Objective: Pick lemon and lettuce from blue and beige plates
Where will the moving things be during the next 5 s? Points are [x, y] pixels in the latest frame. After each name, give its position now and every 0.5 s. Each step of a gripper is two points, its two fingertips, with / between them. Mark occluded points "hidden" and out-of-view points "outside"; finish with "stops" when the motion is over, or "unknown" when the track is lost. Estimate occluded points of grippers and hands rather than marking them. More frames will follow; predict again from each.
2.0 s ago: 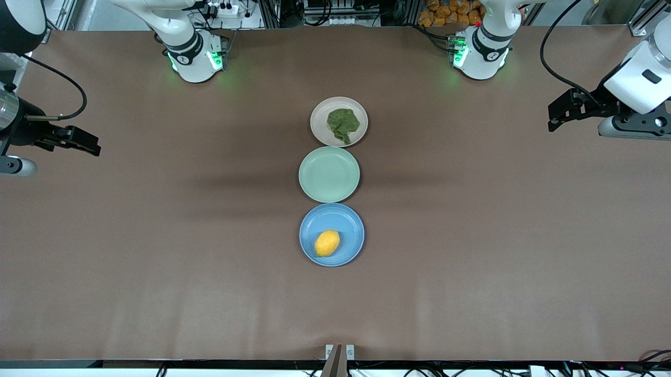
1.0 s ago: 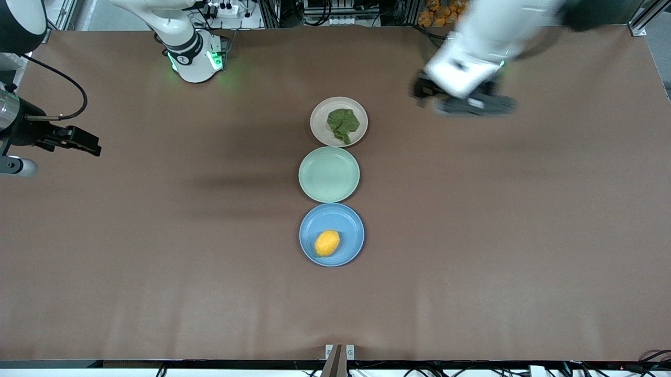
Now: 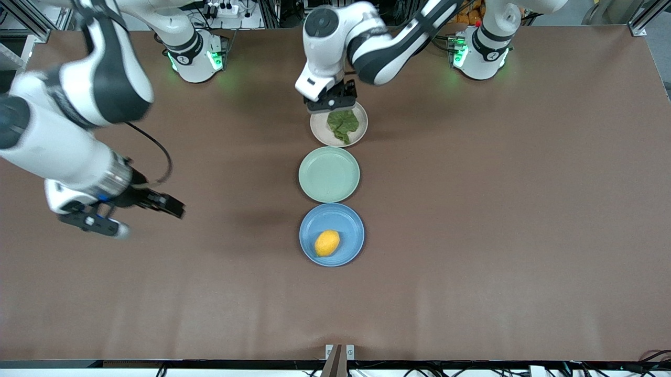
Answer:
yellow lemon: [327, 243] [327, 243] [327, 243] [327, 243] [327, 243] [327, 243] [327, 243] [328, 244] [323, 245] [298, 248] [240, 243]
green lettuce leaf: [343, 125] [343, 125] [343, 125] [343, 125] [343, 125] [343, 125] [343, 125] [342, 129] [365, 140] [412, 174] hidden
robot's left gripper: [316, 107]/[344, 103] [316, 118]/[341, 113] [321, 122]/[342, 116] [323, 127]/[342, 121] [324, 129]/[342, 123] [328, 128]/[339, 124] [334, 126]/[334, 126] [333, 126]/[334, 125] [348, 123]/[349, 123] [401, 161]/[402, 161] [453, 208]/[454, 208]
robot's right gripper: [151, 207]/[183, 216] [218, 243]/[244, 258] [249, 262]/[271, 278] [284, 252]/[305, 269] [308, 236]/[329, 253] [311, 237]/[331, 255] [315, 238]/[334, 255] [321, 239]/[335, 252] [320, 241]/[333, 253] [293, 242]/[307, 255] [231, 243]/[249, 253]

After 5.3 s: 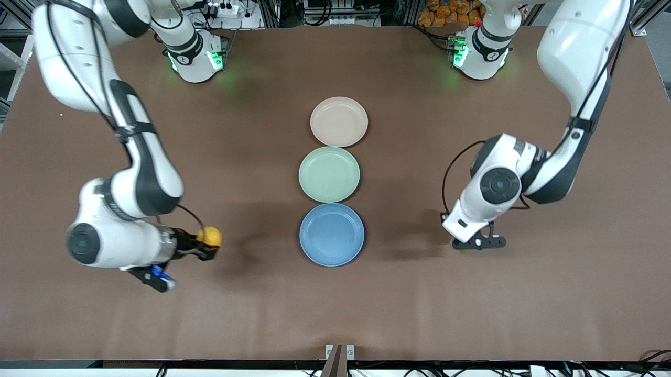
yellow lemon: [209, 239] [180, 224] [157, 212] stops
robot's left gripper: [459, 224]/[459, 224] [475, 237]/[478, 237] [470, 243]/[495, 243] [505, 242]/[542, 244] [541, 211]/[583, 213] [548, 184]/[592, 186] [551, 166]/[595, 166] [568, 155]/[612, 156] [567, 152]/[611, 153] [570, 151]/[615, 152] [564, 146]/[609, 147]
robot's right gripper: [199, 239]/[216, 248] [161, 222]/[178, 229] [149, 212]/[166, 216] [149, 208]/[167, 214] [137, 204]/[162, 211] [93, 200]/[124, 207] [51, 189]/[89, 193] [38, 165]/[82, 169] [50, 170]/[90, 173] [53, 168]/[93, 170] [56, 167]/[96, 169]

